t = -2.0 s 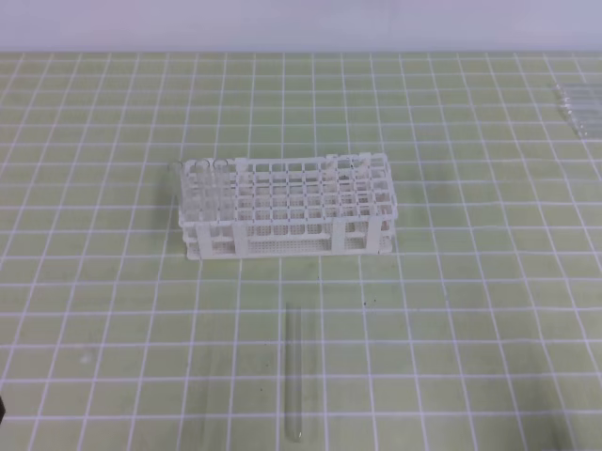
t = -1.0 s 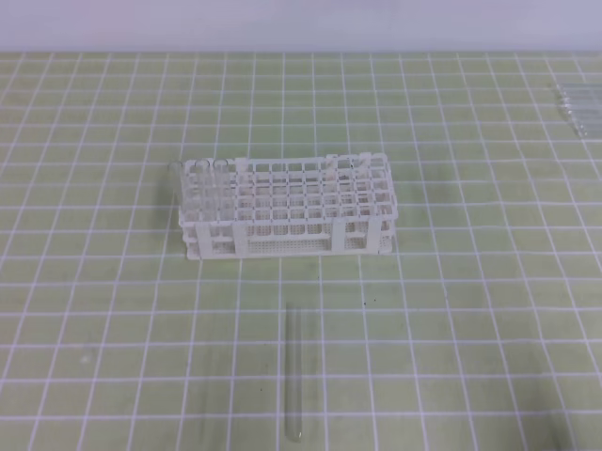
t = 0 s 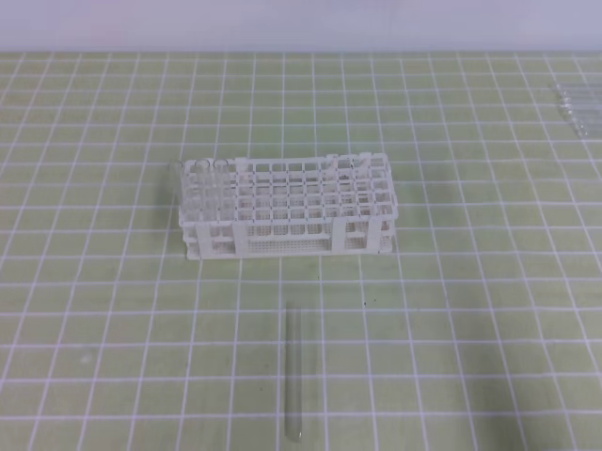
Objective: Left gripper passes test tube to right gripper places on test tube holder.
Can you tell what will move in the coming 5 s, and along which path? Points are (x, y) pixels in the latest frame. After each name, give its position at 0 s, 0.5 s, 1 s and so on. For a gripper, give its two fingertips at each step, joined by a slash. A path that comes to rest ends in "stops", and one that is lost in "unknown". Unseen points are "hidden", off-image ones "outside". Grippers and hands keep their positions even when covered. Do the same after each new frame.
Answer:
left gripper: outside outside outside (118, 256)/(127, 265) (199, 268)/(205, 282) (285, 338)/(304, 349) (277, 345)/(318, 354) (269, 369)/(317, 375) (268, 387)/(310, 394) (274, 394)/(305, 402) (274, 400)/(295, 406)

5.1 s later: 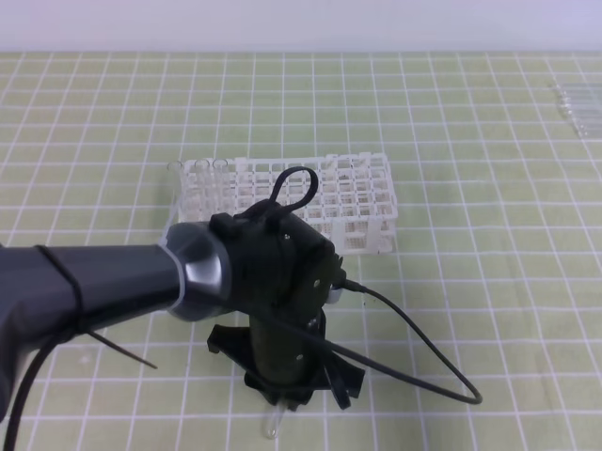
clear glass test tube: (293, 372) (291, 379) (306, 246) (243, 183) (210, 185) (178, 188) (172, 189) (175, 204) (184, 210) (170, 208) (147, 205)
left gripper: (274, 401)/(293, 407) (266, 408)/(285, 415) (287, 268)/(301, 274) (218, 222)/(244, 232) (193, 218)/(218, 226) (167, 215)/(191, 220) (163, 215)/(188, 220) (166, 229)/(191, 235) (175, 235)/(199, 243) (162, 234)/(186, 241) (139, 230)/(165, 236)
right gripper: outside outside outside (574, 209)/(579, 197) (480, 167)/(488, 156) (386, 126)/(397, 115) (326, 102)/(339, 91) (262, 134)/(298, 110) (215, 145)/(279, 115) (182, 154)/(248, 124) (146, 163)/(214, 130)

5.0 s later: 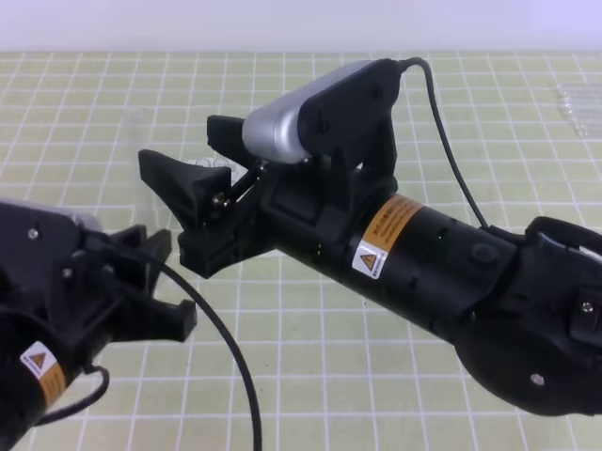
clear glass test tube: (147, 205) (85, 237) (105, 240) (120, 231) (123, 232) (127, 233) (128, 233) (142, 244) (136, 239) (133, 232) (134, 230)
left gripper: (139, 230)/(165, 236) (85, 266)/(112, 272) (102, 272)/(128, 280) (109, 261)/(139, 270) (113, 263)/(142, 273) (117, 265)/(146, 275) (118, 266)/(147, 276) (130, 275)/(158, 287) (126, 267)/(154, 280) (128, 260)/(151, 279) (133, 261)/(152, 280)
right gripper: (146, 163)/(214, 130) (134, 173)/(201, 135) (61, 219)/(132, 162) (60, 219)/(131, 162) (60, 217)/(131, 162) (59, 216)/(131, 161) (62, 210)/(134, 159) (59, 208)/(130, 161) (70, 184)/(131, 147) (82, 176)/(122, 153) (92, 173)/(120, 158)

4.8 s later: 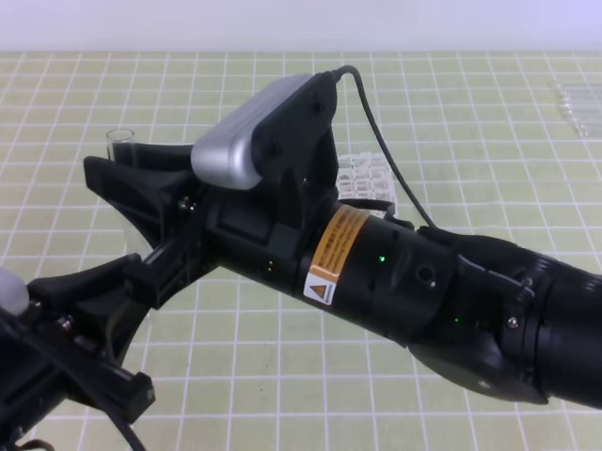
clear glass test tube: (134, 229) (134, 231) (148, 225) (213, 184) (220, 188) (237, 181) (297, 130) (357, 80) (344, 87) (284, 92) (256, 128)
left gripper: (132, 260)/(151, 279) (134, 261)/(153, 281) (116, 260)/(162, 297) (106, 289)/(131, 316) (111, 365)/(132, 391) (116, 425)/(133, 449) stops
right gripper: (92, 171)/(120, 157) (91, 175)/(119, 160) (105, 169)/(132, 153) (166, 125)/(193, 108) (174, 128)/(200, 111) (194, 121)/(220, 104) (265, 73)/(293, 58) (337, 24)/(365, 11) (323, 32)/(350, 21) (264, 39)/(288, 31) (236, 82)/(257, 75)

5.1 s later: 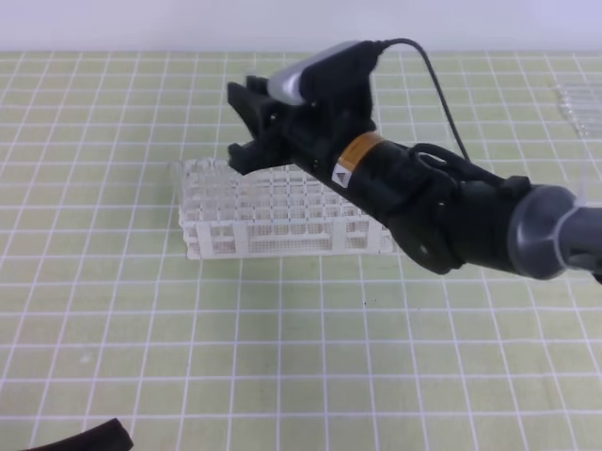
clear glass test tube: (252, 137) (236, 142) (237, 150) (238, 160) (239, 169) (245, 195) stops
left gripper: (115, 424)/(133, 449) (115, 424)/(133, 449) (115, 424)/(133, 449) (115, 424)/(133, 449) (115, 424)/(133, 449) (115, 424)/(133, 449) (115, 424)/(132, 449) (112, 421)/(129, 446) (101, 408)/(117, 428) stops
right gripper: (233, 93)/(253, 86) (216, 97)/(235, 89) (215, 107)/(234, 101) (217, 118)/(235, 111) (218, 130)/(236, 122) (216, 125)/(251, 111) (264, 105)/(298, 92) (408, 138)/(419, 128) (483, 215)/(493, 204) (568, 209)/(578, 198) outside

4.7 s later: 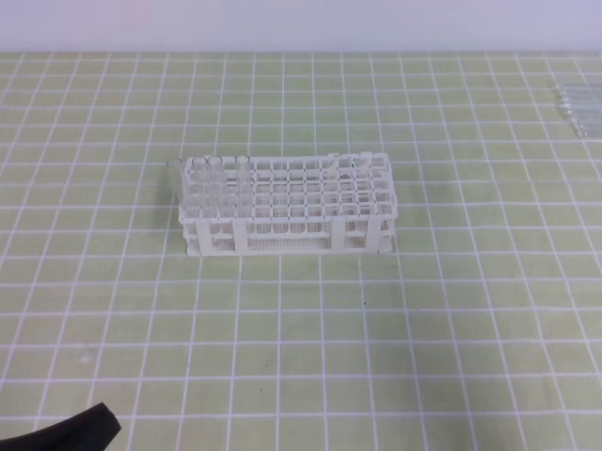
left gripper: (101, 408)/(117, 428) (101, 407)/(116, 427) (100, 407)/(115, 426) (99, 406)/(115, 426) (80, 394)/(96, 412) (25, 360)/(42, 372) (1, 348)/(12, 359) (11, 364)/(23, 373) (9, 374)/(24, 381) outside outside

